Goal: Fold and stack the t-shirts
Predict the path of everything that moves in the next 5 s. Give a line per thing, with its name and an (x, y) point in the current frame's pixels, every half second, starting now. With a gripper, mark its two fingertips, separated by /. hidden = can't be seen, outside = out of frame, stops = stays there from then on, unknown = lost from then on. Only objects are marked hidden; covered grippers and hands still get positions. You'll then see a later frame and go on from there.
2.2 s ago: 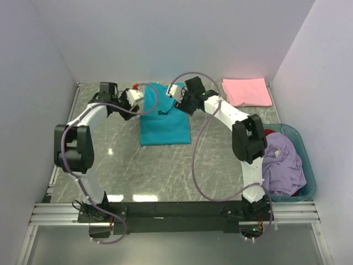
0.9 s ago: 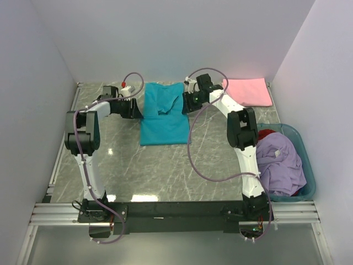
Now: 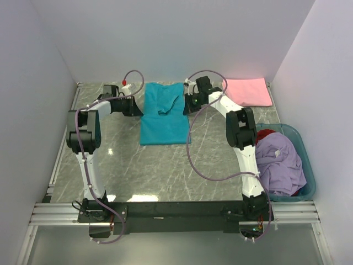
teal t-shirt: (164, 115) (164, 112) (164, 109) (164, 109) (164, 109) (164, 109) (168, 109) (170, 109) (171, 110) (174, 116) (175, 117)
robot's left gripper: (143, 115)/(143, 115) (144, 109)/(144, 109) (142, 103)/(144, 103) (130, 110)/(138, 108) (158, 129)/(163, 124) (157, 134)/(162, 126) (145, 135)/(148, 127) (152, 134)/(156, 129) (160, 135)/(165, 128) (151, 143)/(156, 136) (145, 124)/(148, 128)
robot's right gripper: (184, 114)/(184, 114) (184, 109)/(184, 109) (185, 102)/(185, 102) (182, 103)/(190, 103) (163, 122)/(168, 125) (164, 131)/(170, 136) (179, 127)/(184, 133) (180, 126)/(186, 131) (185, 127)/(190, 130) (185, 139)/(189, 143) (195, 131)/(197, 130)

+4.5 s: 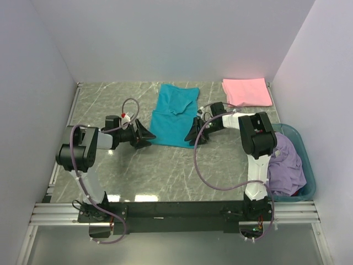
teal t-shirt: (175, 117) (175, 117) (175, 117) (175, 117) (174, 118) (171, 124) (171, 139) (170, 148) (170, 147) (169, 161) (168, 168)
robot's left gripper: (151, 143)/(156, 137) (145, 125)/(147, 128) (151, 142)/(151, 146) (154, 140)/(153, 145) (153, 142)/(153, 142) (149, 139)/(149, 139) (147, 161)/(147, 161) (149, 143)/(149, 143) (150, 141)/(150, 141) (144, 155)/(145, 159) (162, 153)/(161, 159)
robot's right gripper: (185, 140)/(189, 144) (195, 132)/(197, 130) (193, 149)/(195, 146) (194, 149)/(196, 146) (195, 146)/(195, 146) (196, 136)/(196, 136) (200, 154)/(200, 154) (198, 143)/(198, 143) (192, 142)/(192, 142) (191, 162)/(193, 159) (180, 136)/(181, 136)

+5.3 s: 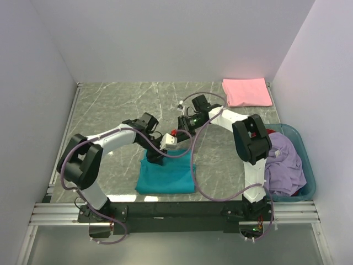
teal t-shirt: (167, 173) (167, 173) (166, 173) (166, 171) (166, 167) (166, 163) (166, 163) (166, 163) (166, 163) (165, 158) (167, 150)
robot's left gripper: (164, 157)/(163, 165) (164, 165)/(164, 167) (164, 166)/(164, 166) (164, 151)/(164, 151) (164, 149)/(164, 149) (160, 139)/(160, 149) (142, 134)/(146, 141) (144, 138)/(148, 142) (146, 142)/(147, 143) (141, 138)/(141, 138) (141, 134)/(141, 134)
robot's right gripper: (174, 142)/(174, 142) (169, 147)/(170, 147) (166, 158)/(166, 158) (166, 159)/(166, 159) (166, 159)/(167, 159) (167, 144)/(170, 143) (186, 135)/(191, 132) (188, 147)/(193, 144) (191, 147)/(192, 147) (191, 141)/(191, 141) (190, 131)/(190, 131)

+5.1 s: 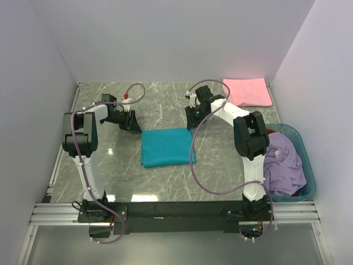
teal t-shirt: (168, 147) (168, 147) (168, 147) (168, 147) (169, 147) (170, 147) (171, 145) (174, 141) stops
robot's left gripper: (138, 131)/(141, 132) (149, 141)/(154, 142) (163, 162)/(168, 158) (154, 161)/(159, 157) (156, 150)/(161, 148) (152, 148)/(157, 142) (156, 131)/(159, 123) (136, 104)/(145, 102) (183, 144)/(185, 150) (199, 154)/(200, 160) (200, 152)/(200, 152)
robot's right gripper: (188, 128)/(192, 127) (173, 130)/(182, 130) (164, 157)/(172, 162) (175, 158)/(182, 162) (178, 160)/(185, 162) (183, 150)/(190, 154) (176, 126)/(183, 131) (186, 103)/(196, 107) (209, 112)/(223, 115) (220, 118)/(232, 125) (216, 121)/(225, 130)

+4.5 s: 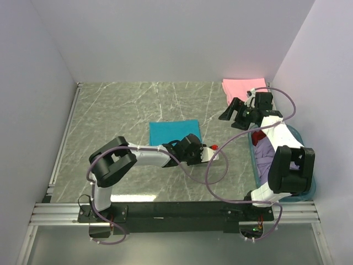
teal t-shirt: (175, 139) (174, 139) (172, 137) (173, 137) (173, 136) (182, 120) (200, 96) (212, 91) (218, 87) (224, 79) (227, 73)
robot's left gripper: (200, 154)/(200, 159) (200, 152)/(200, 152) (199, 143)/(199, 143) (199, 143)/(199, 143) (198, 141)/(198, 141) (173, 121)/(179, 130) (156, 128)/(168, 140) (151, 138)/(164, 149) (145, 141)/(158, 151) (140, 139)/(153, 150) (139, 139)/(153, 150)
robot's right gripper: (220, 118)/(231, 125) (215, 122)/(224, 131) (200, 127)/(208, 137) (190, 130)/(194, 139) (186, 128)/(188, 132) (189, 104)/(189, 104) (206, 87)/(206, 87) (220, 77)/(220, 77) (224, 75)/(224, 75) (227, 68)/(227, 68) (231, 61)/(231, 61)

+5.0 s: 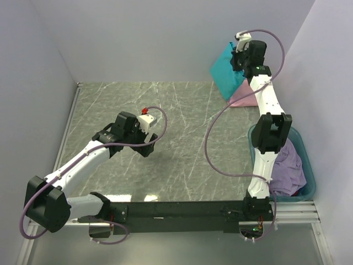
teal t-shirt: (227, 73) (238, 77) (236, 80) (225, 78) (229, 81) (234, 81) (238, 87) (242, 90) (245, 92) stops
robot's left gripper: (139, 139)/(153, 150) (139, 139)/(153, 150) (139, 139)/(153, 150) (139, 138)/(153, 149) (139, 139)/(153, 150) (139, 140)/(153, 152) (139, 142)/(153, 154) (140, 143)/(153, 154) (138, 142)/(152, 151) (127, 118)/(142, 120) (122, 128)/(138, 130)
robot's right gripper: (231, 61)/(231, 61) (243, 65)/(243, 65) (238, 69)/(238, 69) (230, 66)/(230, 66) (231, 69)/(231, 69) (241, 69)/(241, 69) (246, 76)/(246, 76) (251, 77)/(254, 76) (250, 76)/(261, 73) (235, 68)/(250, 65) (224, 123)/(239, 118)

